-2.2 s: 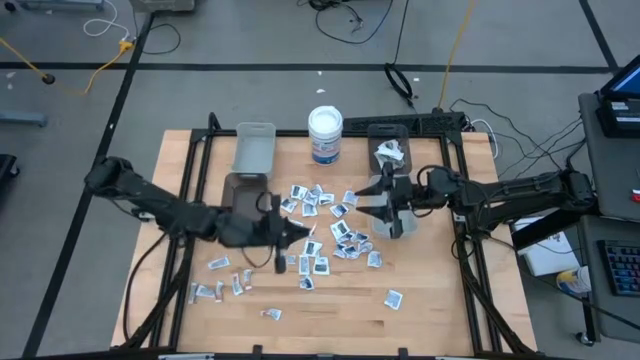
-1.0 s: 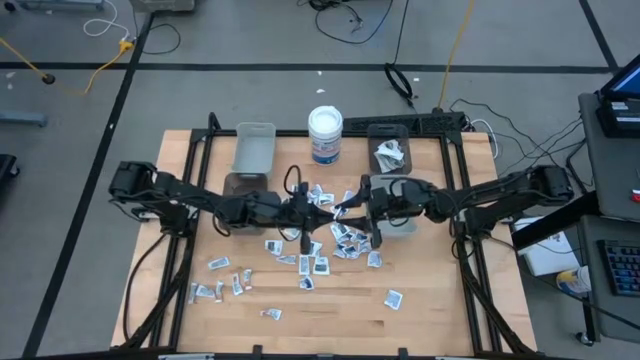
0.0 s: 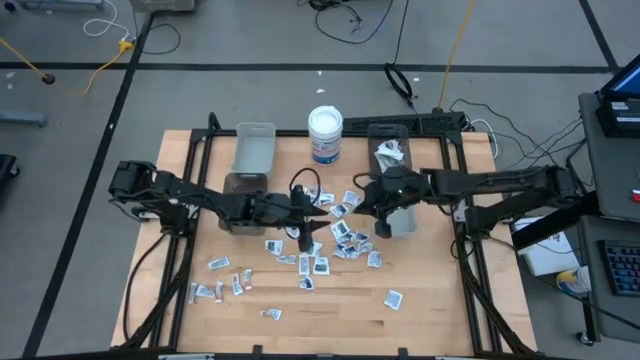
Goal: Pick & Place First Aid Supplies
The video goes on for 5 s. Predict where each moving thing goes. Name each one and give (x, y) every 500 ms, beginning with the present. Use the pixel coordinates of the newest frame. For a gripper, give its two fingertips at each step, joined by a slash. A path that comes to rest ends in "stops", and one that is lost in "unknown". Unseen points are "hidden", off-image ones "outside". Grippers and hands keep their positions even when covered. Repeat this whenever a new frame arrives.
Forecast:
small white and blue packet: (353, 209) (365, 187) (376, 166) (382, 152) (380, 153) (378, 154) stops
robot's left gripper: (330, 215)/(331, 224) (328, 226)/(329, 236) (329, 223)/(330, 233) (330, 219)/(331, 230) (329, 219)/(330, 229) (329, 219)/(329, 229) (328, 219)/(329, 229) (325, 230)/(326, 240) (316, 260)/(315, 268) (309, 276)/(309, 284) (309, 278)/(308, 286)
robot's right gripper: (354, 208)/(354, 208) (381, 199)/(381, 199) (381, 162)/(381, 162) (385, 141)/(385, 141) (383, 145)/(384, 144) (382, 147)/(387, 136) (387, 164)/(392, 153) (390, 206)/(392, 195) (390, 253)/(391, 240) (398, 283)/(398, 269) (397, 297)/(397, 283)

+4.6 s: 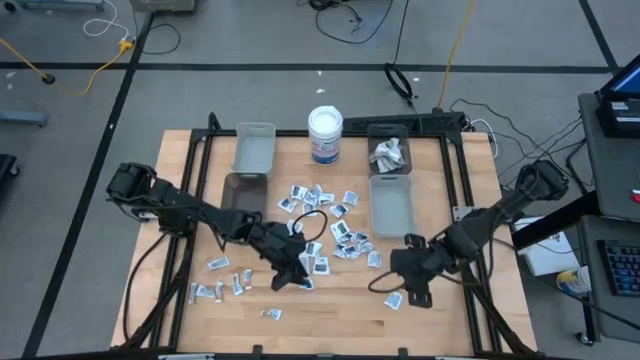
small white and blue packet: (393, 299) (393, 299) (393, 299) hidden hidden (416, 293) (408, 274) (400, 237) hidden hidden (388, 216)
robot's left gripper: (309, 278)/(308, 286) (309, 277)/(309, 285) (309, 277)/(308, 285) (309, 277)/(309, 285) (310, 277)/(309, 285) (311, 274)/(310, 282) (311, 274)/(310, 282) (311, 274)/(310, 282) (311, 273)/(310, 282) (304, 259)/(304, 268) (296, 240)/(298, 249)
robot's right gripper: (400, 287)/(400, 273) (397, 298)/(396, 284) (391, 308)/(391, 295) (390, 305)/(389, 294) (391, 301)/(391, 301) (404, 298)/(404, 298) (406, 276)/(405, 276) (396, 235)/(396, 235) (397, 203)/(397, 203) (394, 201)/(394, 200) (392, 205)/(393, 195)

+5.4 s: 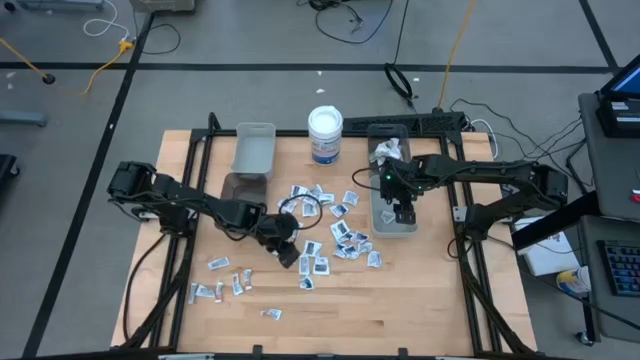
small white and blue packet: (306, 283) (311, 285) (317, 286) (322, 288) (323, 288) (324, 288) (324, 288) (324, 288) (323, 288) (319, 290) (311, 269)
robot's left gripper: (293, 252)/(298, 258) (294, 267)/(301, 269) (294, 272)/(301, 273) (305, 288)/(313, 289) (315, 288)/(321, 291) (317, 285)/(318, 293) (318, 282)/(318, 293) (319, 282)/(319, 292) (320, 282)/(321, 291) (318, 289)/(318, 289) (310, 271)/(310, 271)
robot's right gripper: (393, 206)/(393, 194) (393, 206)/(392, 194) (395, 206)/(394, 195) (397, 207)/(396, 196) (401, 209)/(400, 197) (403, 210)/(402, 198) (405, 211)/(405, 199) (405, 211)/(405, 199) (406, 211)/(406, 199) (406, 211)/(406, 200) (383, 212)/(384, 200)

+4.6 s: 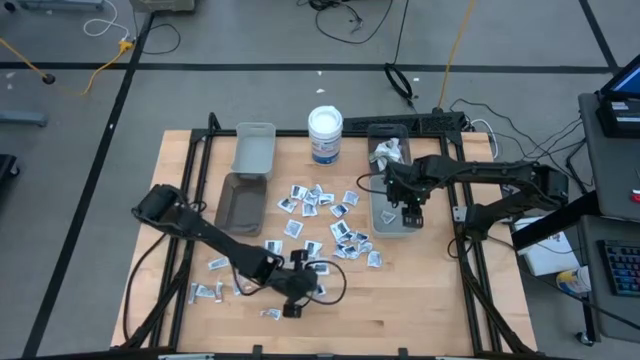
small white and blue packet: (318, 290) (309, 264) (311, 239) (318, 229) (320, 228) (320, 228) (321, 228) (319, 226) (328, 222) (350, 211) (374, 198)
robot's left gripper: (316, 289)/(316, 289) (308, 264)/(308, 264) (312, 239)/(312, 239) (317, 229)/(317, 229) (319, 229)/(319, 229) (319, 229)/(319, 229) (320, 229)/(320, 229) (320, 227)/(319, 230) (320, 214)/(319, 227) stops
robot's right gripper: (405, 212)/(406, 200) (377, 211)/(378, 199) (346, 215)/(347, 202) (340, 224)/(340, 210) (327, 231)/(326, 217) (322, 232)/(322, 218) (322, 228)/(322, 226) (325, 222)/(325, 222) (331, 218)/(331, 218) (348, 207)/(348, 207) (379, 193)/(379, 193)

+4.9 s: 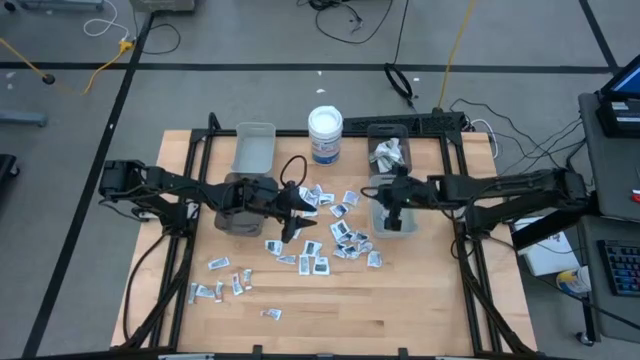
robot's left gripper: (318, 211)/(318, 223) (316, 213)/(317, 226) (304, 212)/(302, 225) (283, 205)/(280, 219) (282, 202)/(280, 215) (280, 184)/(284, 197) (301, 179)/(302, 192) (304, 189)/(303, 202) (308, 191)/(306, 203) (313, 195)/(311, 206) (312, 201)/(311, 206)
robot's right gripper: (373, 194)/(373, 194) (393, 197)/(393, 197) (390, 204)/(391, 195) (387, 204)/(388, 192) (385, 203)/(386, 192) (383, 202)/(384, 190) (383, 202)/(384, 190) (385, 204)/(386, 192) (386, 204)/(387, 192) (386, 204)/(387, 192) (386, 209)/(386, 198)

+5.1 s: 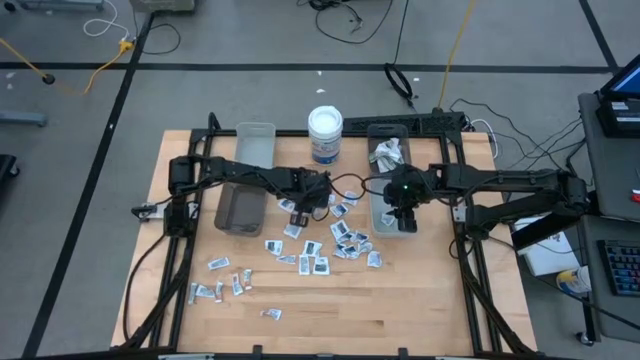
small white and blue packet: hidden hidden hidden (313, 213) (315, 216) (320, 217) (323, 219) (324, 220) (324, 222) (325, 221) (349, 210)
robot's left gripper: (313, 198)/(312, 203) (313, 201)/(313, 202) (311, 197)/(311, 197) (315, 212)/(315, 212) (314, 217)/(314, 217) (319, 218)/(319, 218) (323, 220)/(323, 220) (324, 220)/(324, 220) (323, 222)/(323, 222) (323, 222)/(323, 222) (324, 211)/(323, 220)
robot's right gripper: (386, 210)/(386, 199) (383, 209)/(383, 198) (383, 209)/(382, 198) (380, 208)/(380, 197) (362, 206)/(363, 195) (349, 218)/(348, 200) (334, 219)/(334, 200) (329, 222)/(327, 204) (324, 223)/(323, 208) (324, 217)/(324, 216) (346, 206)/(346, 206)

